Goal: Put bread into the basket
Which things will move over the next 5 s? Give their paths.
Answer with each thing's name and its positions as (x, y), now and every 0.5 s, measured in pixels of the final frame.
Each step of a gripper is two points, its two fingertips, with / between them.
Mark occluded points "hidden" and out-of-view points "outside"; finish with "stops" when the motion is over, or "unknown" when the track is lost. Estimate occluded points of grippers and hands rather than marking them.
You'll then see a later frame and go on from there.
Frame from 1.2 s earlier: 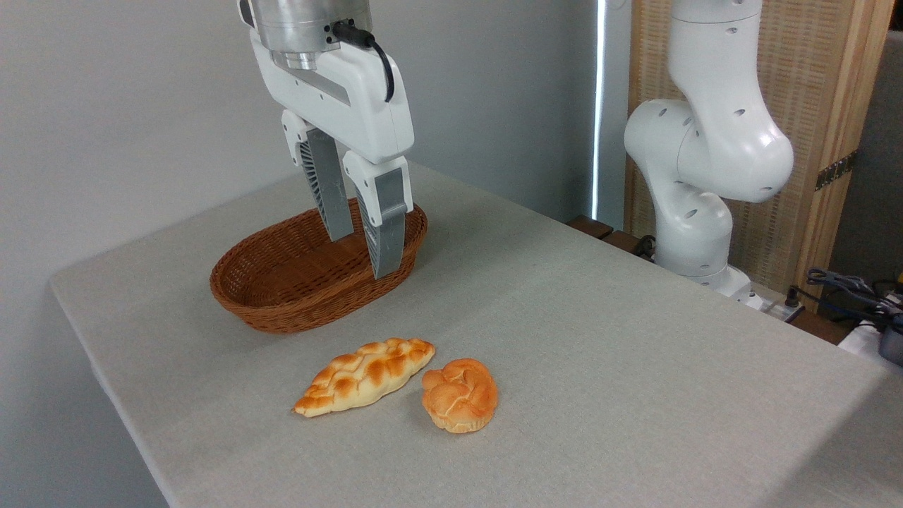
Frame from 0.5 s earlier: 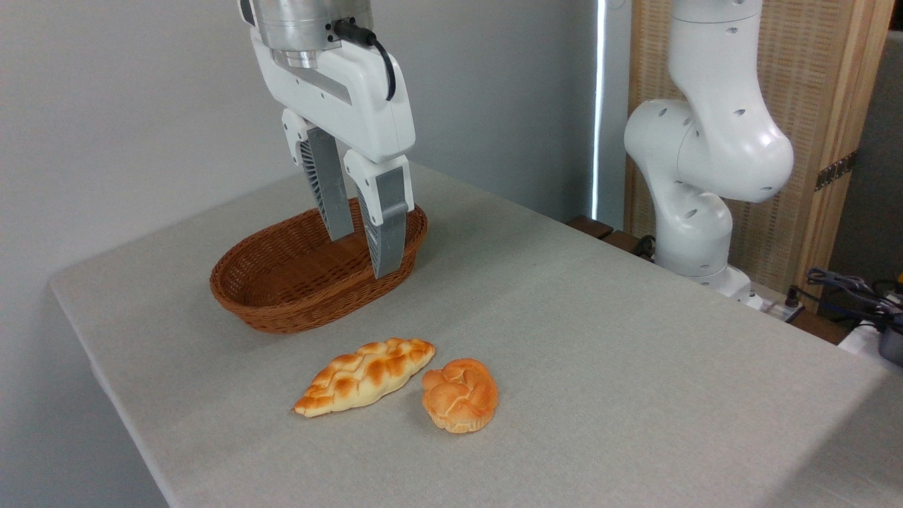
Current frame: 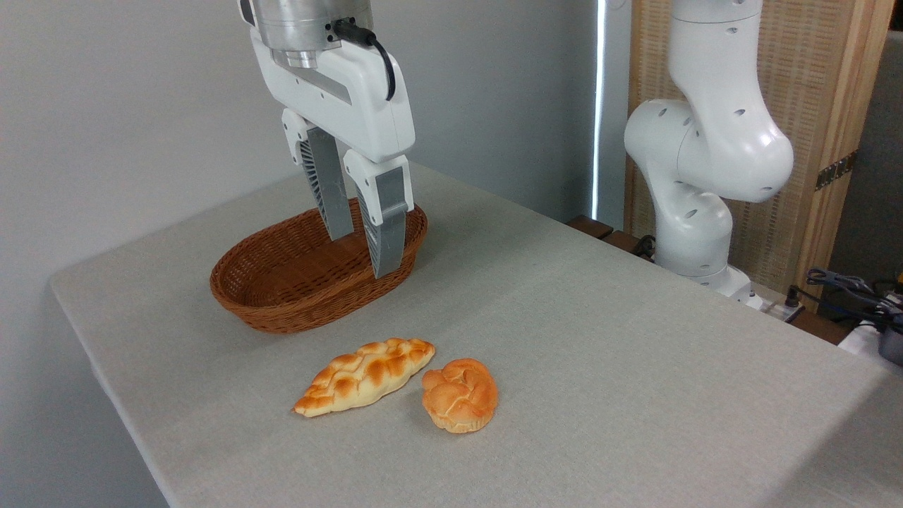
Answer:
long braided bread: (364, 375) (364, 375) (364, 375) (364, 375) (364, 375) (364, 375) (364, 375) (364, 375) (364, 375) (364, 375) (356, 342)
robot gripper: (341, 236)/(385, 274) (339, 235)/(382, 274) (328, 260)/(362, 300) (382, 296)/(421, 335) (359, 310)/(398, 349) (342, 323)/(380, 363) (350, 334)/(384, 372) (356, 343)/(385, 378) (361, 353)/(384, 382) (361, 356)/(381, 380) (357, 326)/(370, 341)

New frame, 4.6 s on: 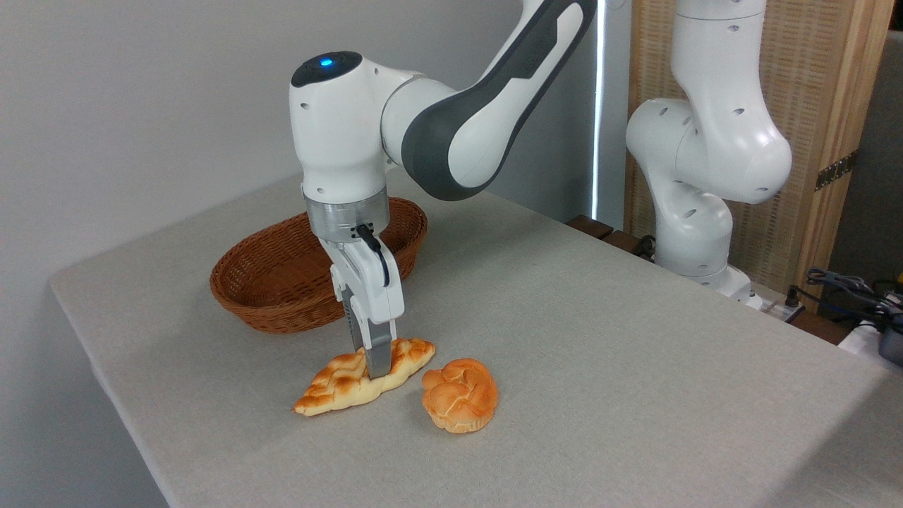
long braided bread: (364, 374) (354, 335) (325, 268) (305, 248) (305, 262) (308, 272) stops
robot gripper: (364, 360)/(378, 375) (355, 318)/(368, 332) (326, 253)/(336, 266) (306, 236)/(313, 246) (304, 249)/(311, 260) (305, 254)/(312, 267) (290, 234)/(311, 259) (302, 231)/(338, 263) (318, 238)/(361, 272) (324, 243)/(370, 276) (333, 243)/(378, 274)

